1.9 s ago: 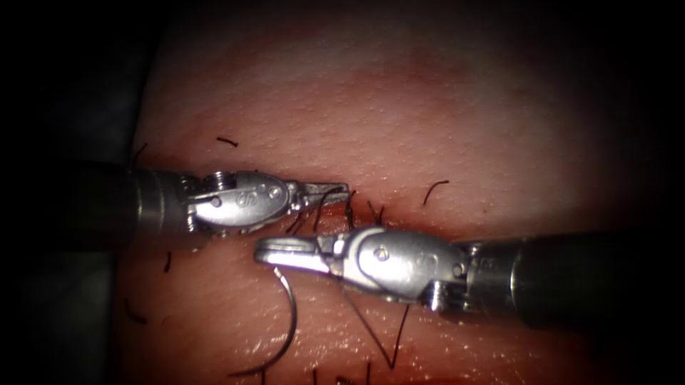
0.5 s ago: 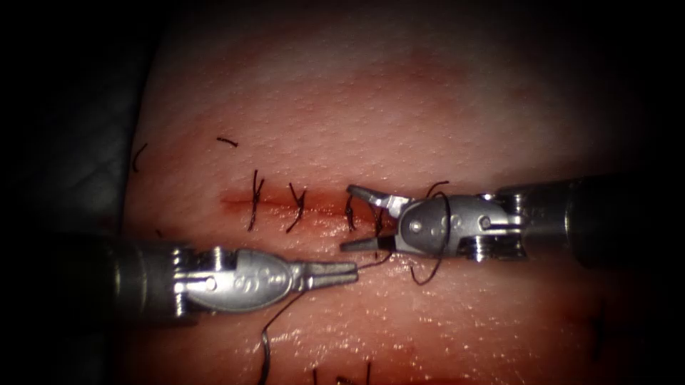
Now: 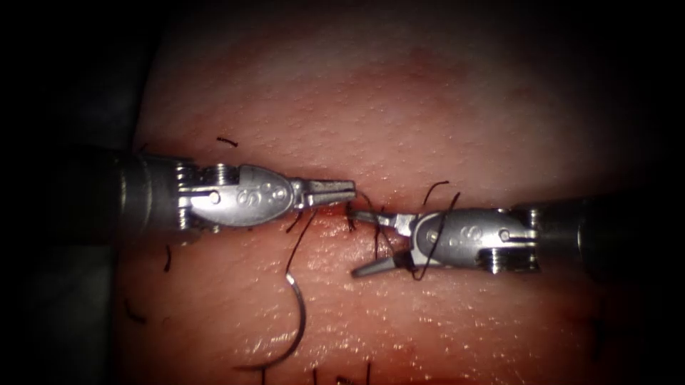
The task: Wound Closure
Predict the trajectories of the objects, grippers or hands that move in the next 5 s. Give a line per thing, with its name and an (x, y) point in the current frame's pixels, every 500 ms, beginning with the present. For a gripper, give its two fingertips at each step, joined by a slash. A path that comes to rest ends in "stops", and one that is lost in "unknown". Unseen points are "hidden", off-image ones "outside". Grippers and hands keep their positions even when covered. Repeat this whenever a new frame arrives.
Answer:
curved suture needle: (284, 333) (298, 311) (274, 333) (274, 338) (274, 344) (284, 336) (307, 308) (336, 270) (382, 191) (406, 125) (417, 75)
black suture thread: (387, 227) (398, 225) (398, 242) (408, 245) (417, 247) (420, 242) (415, 223) (411, 202) (415, 176) (421, 161) (423, 155)
left gripper: (354, 186)/(354, 196) (371, 175)/(371, 184) (378, 241)/(378, 247) (394, 251)/(394, 258) (411, 261)/(411, 268) (414, 244)/(414, 251) (399, 184)/(399, 193) (392, 123)/(392, 131) (423, 53)/(422, 60) outside outside
right gripper: (352, 215)/(353, 274) (364, 229)/(365, 275) (378, 206)/(370, 256) (409, 197)/(392, 241) (440, 188)/(414, 226) (454, 185)/(426, 215) (440, 192)/(423, 208) (426, 204)/(418, 210) (412, 238)/(405, 245) (408, 265)/(401, 272) (407, 287)/(397, 293)

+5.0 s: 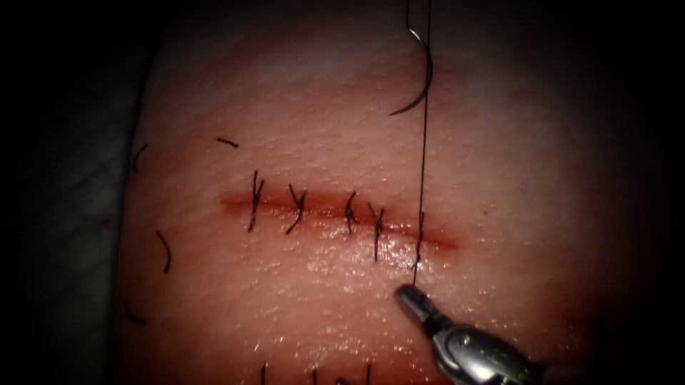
curved suture needle: (417, 75) (420, 66) (397, 101) (339, 145) (306, 176) hidden (314, 219) (330, 225) (341, 233) (334, 240) (319, 245)
black suture thread: (423, 155) (427, 154) (414, 164) (389, 189) (378, 210) (383, 222) (401, 235) (405, 228) (406, 234) (402, 242) (395, 245)
left gripper: outside outside (436, 13)/(433, 19) (401, 61)/(399, 69) (350, 114)/(350, 124) (331, 186)/(331, 197) (364, 246)/(364, 256) (384, 215)/(383, 224) (388, 201)/(387, 210) (377, 215)/(377, 225) (363, 241)/(363, 250)
right gripper: (407, 287)/(397, 293) (408, 296)/(399, 301) (423, 309)/(393, 337) (438, 296)/(399, 347) (349, 296)/(342, 306) (327, 234)/(321, 243) (400, 158)/(393, 168) (387, 199)/(387, 208) (377, 244)/(405, 273) (384, 279)/(416, 308) (400, 303)/(411, 313)

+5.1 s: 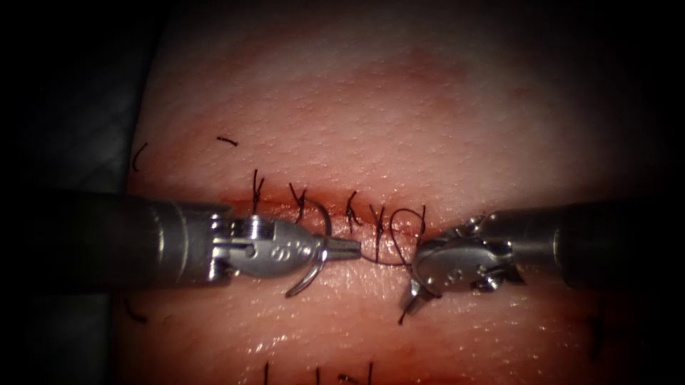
curved suture needle: (316, 246) (309, 270) (303, 293) (293, 319) (273, 353) (274, 356) (281, 353) (285, 351) hidden hidden (263, 284)
black suture thread: (394, 246) (395, 261) (397, 277) (398, 289) (398, 289) (401, 283) (405, 277) (409, 273) (414, 271) (416, 264) (417, 256)
left gripper: (361, 246)/(361, 255) outside outside outside outside outside outside outside (361, 335)/(359, 346) (373, 302)/(372, 312) (386, 269)/(385, 278)
right gripper: (404, 308)/(410, 313) (409, 272)/(415, 278) (414, 236)/(420, 243) (418, 207)/(423, 214) (414, 202)/(418, 209) (415, 185)/(422, 208) (418, 164)/(427, 207) (436, 171)/(443, 211) (462, 212)/(461, 222) (432, 216)/(429, 230) (403, 221)/(397, 238)

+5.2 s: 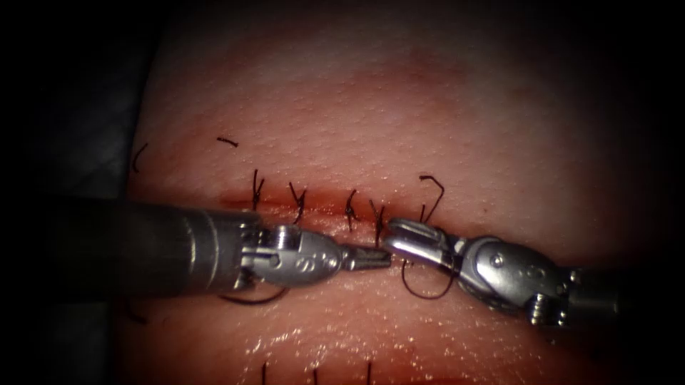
curved suture needle: (263, 284) hidden hidden hidden hidden (281, 267) (327, 218) (383, 156) (396, 122) (402, 104) (386, 123)
black suture thread: (417, 253) (418, 252) (421, 247) (420, 246) (419, 240) (409, 215) (411, 182) (416, 148) (421, 145) stops
left gripper: (391, 256)/(391, 264) (412, 280)/(411, 288) (418, 282)/(418, 292) (414, 284)/(414, 294) (410, 280)/(409, 290) (401, 185)/(401, 194) (407, 107)/(406, 115) (416, 38)/(415, 45) (425, 23)/(423, 29) (429, 20)/(427, 26) (416, 38)/(414, 45)
right gripper: (391, 222)/(384, 242) (447, 181)/(413, 219) (456, 151)/(417, 192) (440, 146)/(409, 183) (421, 161)/(409, 177) (427, 188)/(420, 196) (428, 213)/(420, 221) (426, 237)/(418, 245) (418, 258)/(411, 265) (411, 266)/(404, 273) (435, 248)/(417, 270)

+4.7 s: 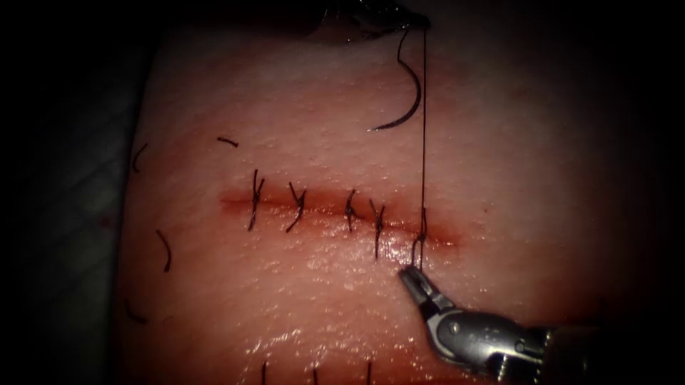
curved suture needle: (402, 101) (376, 138) (352, 176) (333, 216) (313, 255) (319, 289) (329, 306) (327, 321) (318, 342) (309, 364) (303, 364)
black suture thread: (421, 150) (424, 140) (418, 143) (398, 162) (379, 182) (375, 207) (378, 220) (375, 233) (368, 253) (360, 272) (359, 276)
left gripper: (429, 20)/(427, 27) (407, 49)/(406, 57) (387, 77)/(386, 87) (370, 105)/(370, 117) (352, 133)/(354, 147) (367, 170)/(370, 185) (384, 191)/(387, 205) (372, 200)/(370, 239) (342, 211)/(334, 292) (312, 222)/(297, 345) (289, 259)/(273, 342)
right gripper: (409, 267)/(401, 274) (453, 235)/(427, 268) (471, 209)/(433, 256) (448, 192)/(411, 235) (426, 175)/(389, 214) (406, 170)/(373, 206) (392, 176)/(375, 194) (423, 181)/(412, 197) (481, 183)/(463, 215) (540, 186)/(514, 232) (548, 187)/(521, 236)

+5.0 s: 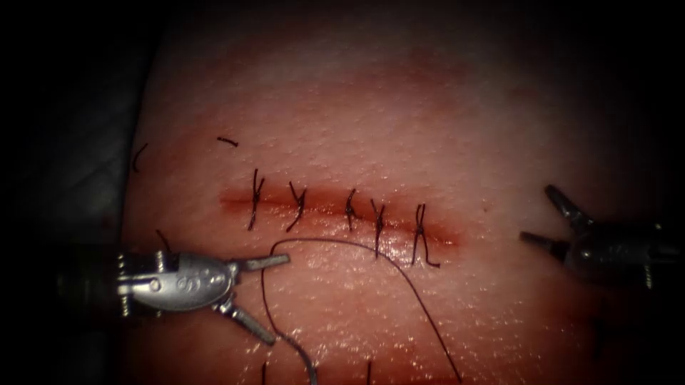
left gripper: (289, 259)/(273, 342) (391, 248)/(390, 303) (433, 236)/(437, 286) (446, 257)/(446, 265) (422, 236)/(422, 245) (415, 243)/(415, 252) (415, 251)/(415, 260) (415, 257)/(415, 266) (409, 265)/(409, 274) (309, 304)/(310, 313) (259, 293)/(260, 303)
right gripper: (548, 187)/(521, 236) (538, 199)/(513, 248) (532, 203)/(506, 251) (527, 203)/(501, 252) (453, 209)/(432, 265) (390, 201)/(377, 258) (372, 200)/(365, 257) (364, 211)/(361, 242) (371, 204)/(365, 256) (457, 222)/(447, 277) (479, 220)/(469, 274)

